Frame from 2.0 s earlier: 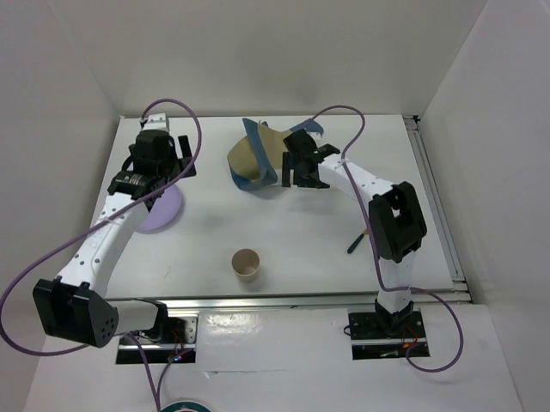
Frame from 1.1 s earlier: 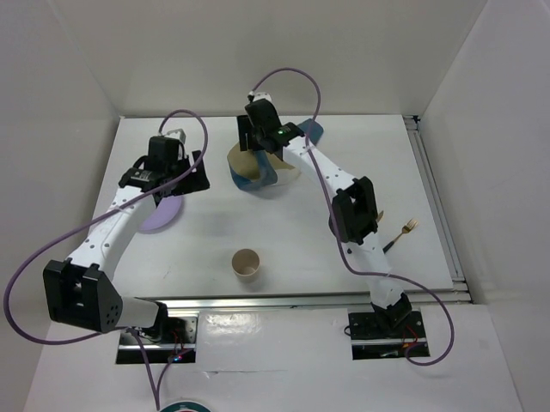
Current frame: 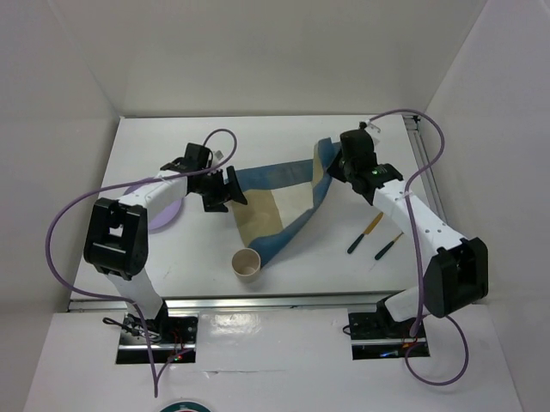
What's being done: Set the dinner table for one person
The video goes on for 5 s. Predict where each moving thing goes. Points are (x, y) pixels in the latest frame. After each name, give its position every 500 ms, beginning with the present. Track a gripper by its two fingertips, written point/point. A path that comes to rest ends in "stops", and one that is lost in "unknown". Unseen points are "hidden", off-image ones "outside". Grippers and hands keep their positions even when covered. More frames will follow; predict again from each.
blue, tan and white placemat: (282, 200) (284, 206) (290, 202) (289, 183) (282, 191) (282, 194) (279, 193) (265, 188) stops
robot's left gripper: (227, 210)/(246, 202) (230, 221)/(246, 213) (249, 195)/(249, 195) (229, 151)/(229, 151) (204, 161)/(222, 153) (223, 192)/(231, 190) (228, 200)/(228, 200) (213, 197)/(213, 197) (207, 204)/(215, 201) (207, 209)/(215, 206) (205, 204)/(213, 201)
robot's right gripper: (329, 166)/(329, 166) (327, 181)/(327, 181) (330, 196)/(330, 196) (329, 229)/(330, 230) (326, 212)/(342, 224) (333, 213)/(334, 214) (338, 218)/(338, 218) (327, 188)/(329, 189) (324, 162)/(331, 165) (327, 166)/(327, 166) (334, 145)/(334, 145)

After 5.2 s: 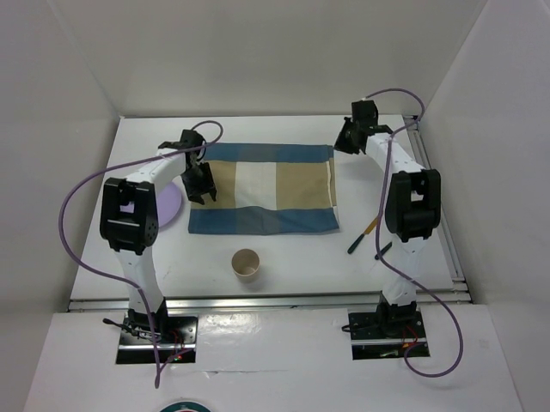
purple plate: (152, 203) (152, 203) (153, 203) (158, 197) (169, 186) (219, 158) (248, 173) (272, 185) stops
gold knife with dark handle: (366, 232) (366, 232) (366, 232) (366, 232) (366, 232) (366, 232) (366, 232) (366, 232) (368, 227) (351, 208) (313, 183)
robot's left gripper: (203, 203)/(214, 199) (142, 202)/(161, 184) (140, 234)/(153, 212) (148, 227)/(150, 223) (146, 211)/(146, 211) (217, 171)/(217, 170) (240, 190)/(240, 190) (232, 187)/(251, 181) (219, 155)/(240, 148) (214, 165)/(235, 158) (206, 169)/(227, 162)
robot's right gripper: (337, 148)/(337, 148) (319, 165)/(332, 169) (318, 167)/(336, 173) (319, 172)/(336, 178) (322, 169)/(339, 176) (326, 180)/(343, 186) (345, 189)/(363, 198) (353, 219)/(368, 231) (354, 238)/(360, 243) (364, 211)/(365, 212) (307, 200)/(309, 200)

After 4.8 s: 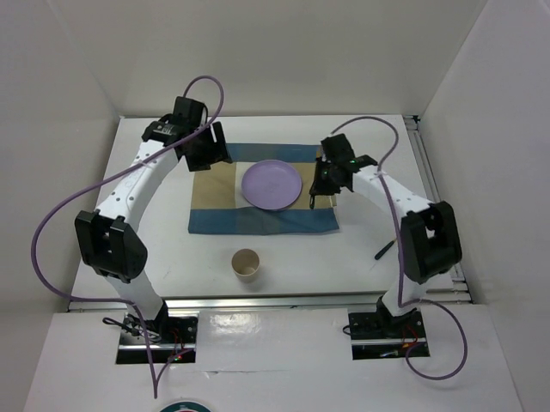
gold knife with dark handle: (315, 179) (308, 192) stops
gold fork with dark handle: (396, 239) (396, 239) (396, 239) (396, 239) (396, 239) hidden (230, 165) (223, 179) (223, 185) stops
beige cup: (246, 265) (246, 265) (246, 265) (246, 265) (246, 265) (246, 265) (246, 265) (246, 265) (246, 265) (246, 265) (249, 251)
robot's left gripper: (209, 167)/(230, 160) (203, 172)/(224, 165) (203, 172)/(224, 165) (204, 171)/(225, 165) (203, 171)/(224, 166) (201, 161)/(222, 155) (179, 152)/(201, 143) (169, 155)/(191, 144) (168, 154)/(191, 144) (170, 155)/(192, 145) (170, 162)/(191, 152)
robot's right gripper: (314, 192)/(316, 192) (303, 201)/(309, 202) (352, 189)/(367, 197) (374, 232)/(385, 245) (375, 249)/(380, 255) (363, 214)/(366, 216) (239, 189)/(242, 189) (222, 200)/(225, 200) (216, 196)/(228, 197) (245, 209)/(270, 205) (249, 260)/(267, 254)

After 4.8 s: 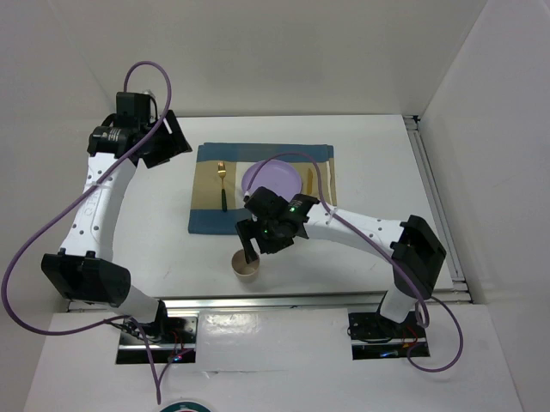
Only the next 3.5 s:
beige cup: (246, 265) (255, 222) (292, 162) (315, 143) stops
robot's left gripper: (168, 158)/(190, 148) (171, 165)/(192, 155) (170, 166)/(191, 158) (180, 209)/(206, 201) (186, 203)/(212, 196) (183, 174)/(211, 167) (180, 168)/(208, 161) (177, 169)/(206, 162)
robot's right gripper: (248, 260)/(272, 251) (260, 246)/(260, 246) (317, 136)/(317, 136) (329, 145)/(329, 145) (318, 146)/(336, 151) (330, 113)/(357, 123) (391, 185)/(416, 203) (385, 201)/(410, 221)

